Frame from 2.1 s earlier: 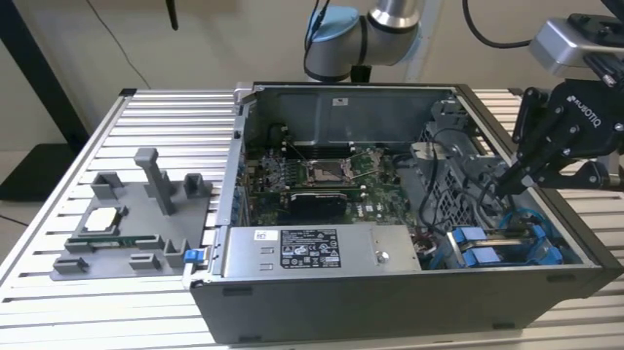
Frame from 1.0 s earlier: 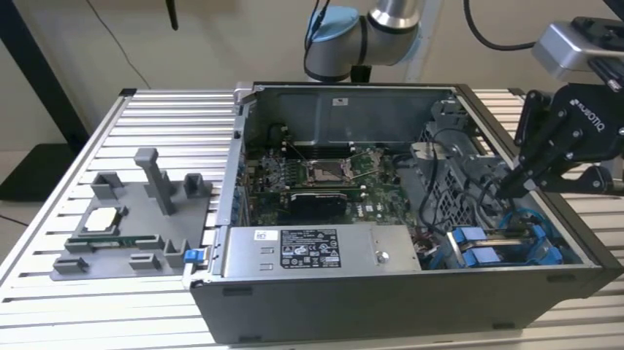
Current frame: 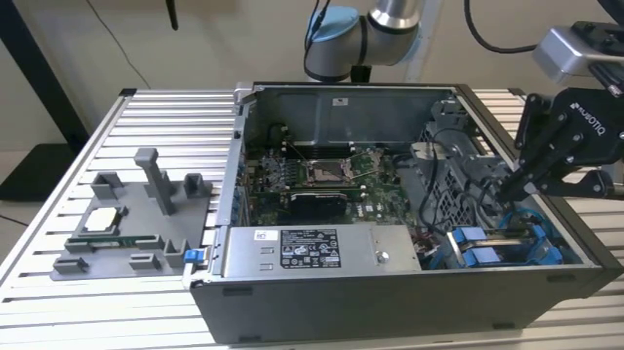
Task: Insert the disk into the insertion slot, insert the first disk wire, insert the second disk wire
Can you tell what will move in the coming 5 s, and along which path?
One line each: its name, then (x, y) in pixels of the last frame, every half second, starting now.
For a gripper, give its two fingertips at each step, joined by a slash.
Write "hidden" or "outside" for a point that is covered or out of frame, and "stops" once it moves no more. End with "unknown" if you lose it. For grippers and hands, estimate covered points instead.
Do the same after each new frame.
gripper: (507, 196)/(507, 196) (504, 199)/(504, 199) (501, 202)/(501, 202) (498, 206)/(498, 206) (495, 209)/(495, 209) (495, 209)/(495, 209) (495, 210)/(495, 210) (494, 211)/(494, 211) (492, 214)/(492, 214) stops

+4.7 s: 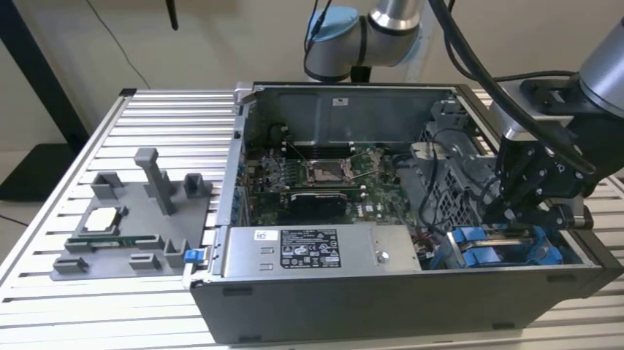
gripper: (493, 218)/(493, 218) (493, 218)/(493, 218) (493, 218)/(493, 218) (496, 218)/(496, 218) (501, 218)/(501, 218) (503, 221)/(503, 221) (504, 221)/(504, 221) stops

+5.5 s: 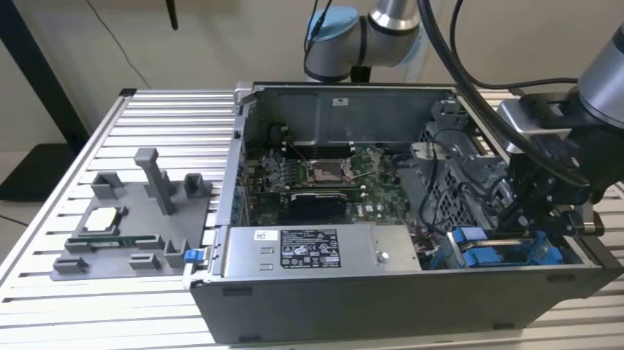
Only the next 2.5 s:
gripper: (508, 223)/(508, 223) (508, 223)/(508, 223) (507, 224)/(507, 224) (502, 212)/(513, 236) (496, 193)/(524, 252) (498, 188)/(527, 248)

